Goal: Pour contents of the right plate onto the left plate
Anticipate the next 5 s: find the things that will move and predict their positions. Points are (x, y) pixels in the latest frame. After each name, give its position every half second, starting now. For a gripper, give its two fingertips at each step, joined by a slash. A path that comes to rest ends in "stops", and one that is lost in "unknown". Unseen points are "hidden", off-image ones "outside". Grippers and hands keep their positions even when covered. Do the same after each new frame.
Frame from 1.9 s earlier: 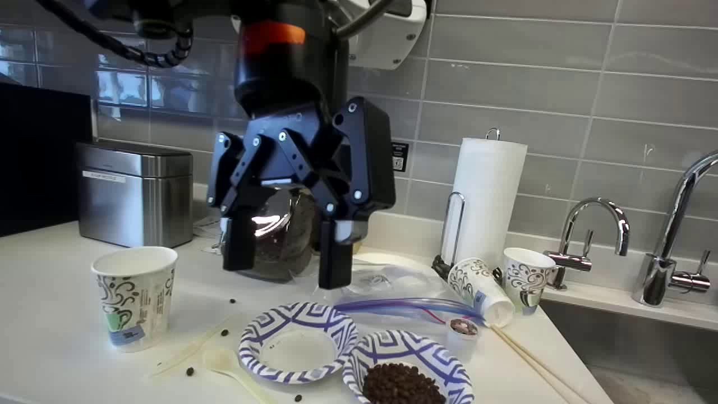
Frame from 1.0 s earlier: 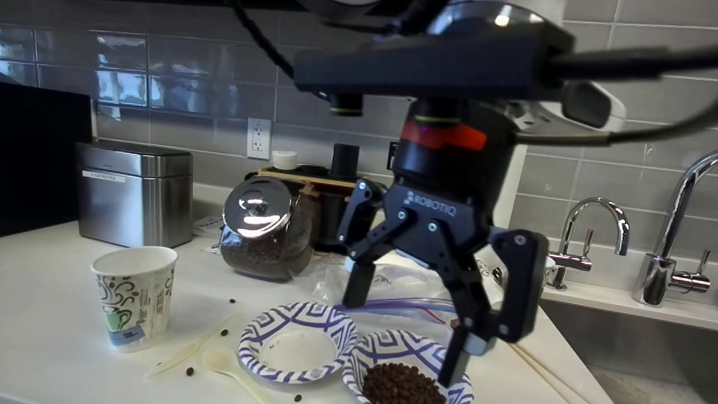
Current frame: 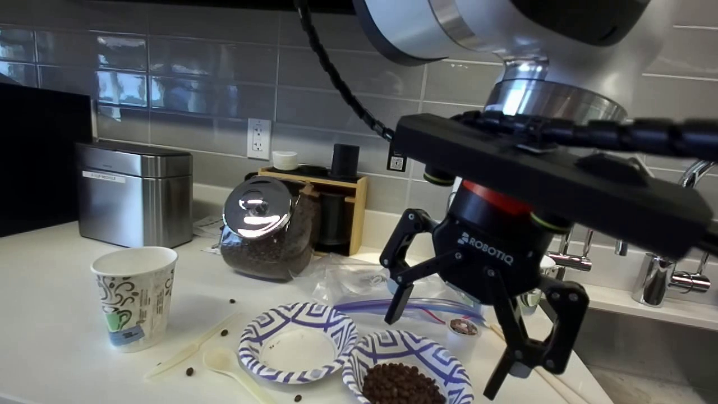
blue patterned paper bowl: (407, 376) (407, 376) (407, 376) (407, 376) (407, 376) (407, 376) (415, 374) (428, 373) (429, 354) (417, 315) (393, 294)
pile of coffee beans: (403, 387) (403, 387) (403, 387) (403, 387) (403, 387) (403, 387) (409, 385) (422, 384) (425, 365) (414, 324) (392, 303)
gripper: (485, 390)/(395, 324) outside/(422, 349) outside/(436, 357) (490, 398)/(428, 356) (479, 396)/(442, 371) (486, 399)/(443, 371) (465, 397)/(457, 392) (477, 395)/(474, 392) (487, 379)/(484, 376) (480, 331)/(477, 328) (452, 300)/(448, 299)

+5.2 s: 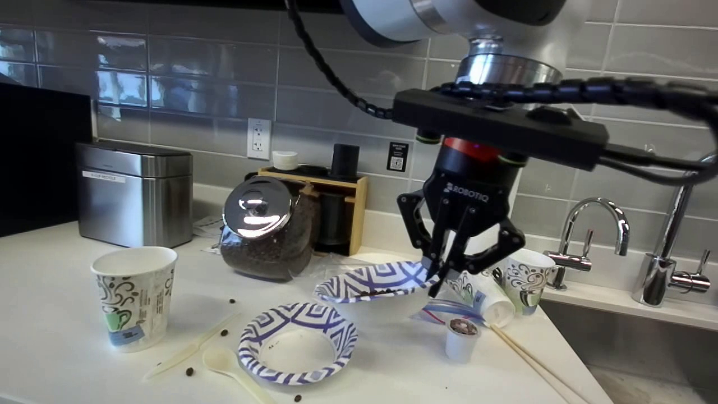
blue patterned paper bowl: (378, 292) (345, 290) (369, 286) (370, 276) (367, 265) (364, 254) (369, 241) (375, 228) (377, 215) (370, 206) (364, 200)
pile of coffee beans: (379, 302) (348, 301) (370, 295) (370, 286) (366, 276) (363, 267) (361, 257) (360, 247) (357, 239) (352, 236) hidden
gripper: (434, 296)/(430, 294) (399, 291)/(396, 289) (425, 281)/(422, 280) (430, 264)/(426, 263) (421, 250)/(417, 249) (410, 232)/(407, 232) (397, 230)/(394, 230) (406, 210)/(403, 211) (413, 181)/(410, 182) (402, 168)/(399, 169) (394, 161)/(391, 163)

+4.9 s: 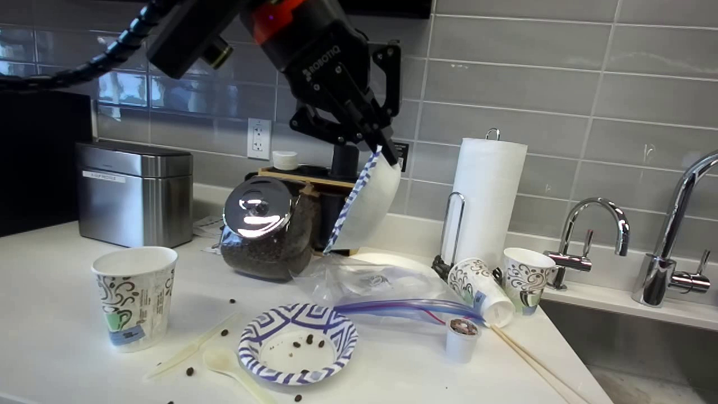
blue patterned paper bowl: (365, 201) (357, 197) (352, 194) (350, 195) (351, 198) (351, 195) (350, 192) (350, 194) (351, 199) (342, 233) (338, 258)
pile of coffee beans: hidden (300, 329) (296, 349) stops
gripper: (395, 161)/(392, 163) (389, 151)/(386, 153) (380, 147)/(377, 149) (376, 150)/(374, 152) (378, 152)/(376, 154) (375, 148)/(373, 150) (369, 140)/(367, 143) (372, 142)/(370, 144) (374, 153)/(372, 155) (378, 217)/(376, 217) (379, 253)/(377, 252)

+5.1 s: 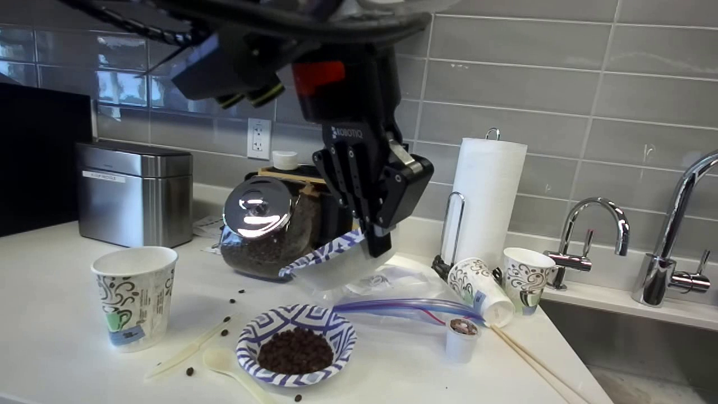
blue patterned paper bowl: (338, 261) (348, 248) (371, 199) (370, 158) (357, 149) (354, 136) (351, 123) (386, 173) (415, 221) (407, 254) (398, 287)
gripper: (381, 253)/(378, 252) (391, 248)/(389, 246) (408, 173)/(405, 174) (396, 118)/(393, 120) (373, 102)/(371, 105) (358, 88)/(356, 91) (356, 62)/(354, 66) (359, 76)/(358, 80) (456, 169)/(452, 172) (461, 240)/(456, 240) (450, 276)/(446, 275)

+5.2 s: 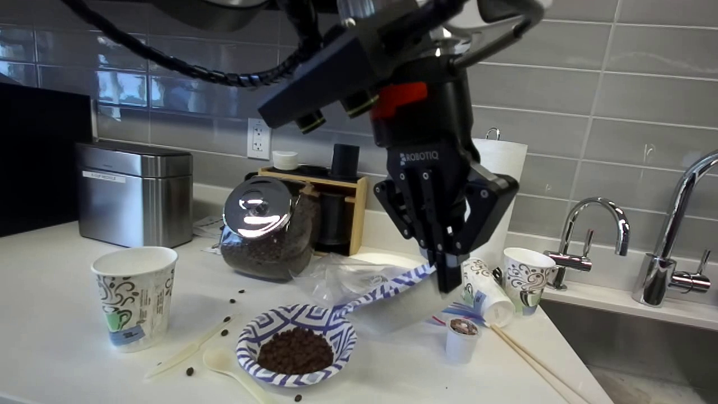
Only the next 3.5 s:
blue patterned paper bowl: (395, 301) (415, 312) (409, 335) (412, 363) (417, 383) (422, 388) stops
gripper: (451, 288)/(447, 287) (467, 312)/(464, 311) (456, 358)/(454, 355) (453, 387)/(451, 384) outside outside/(464, 375) (551, 341)/(463, 296) (485, 255)/(405, 228)

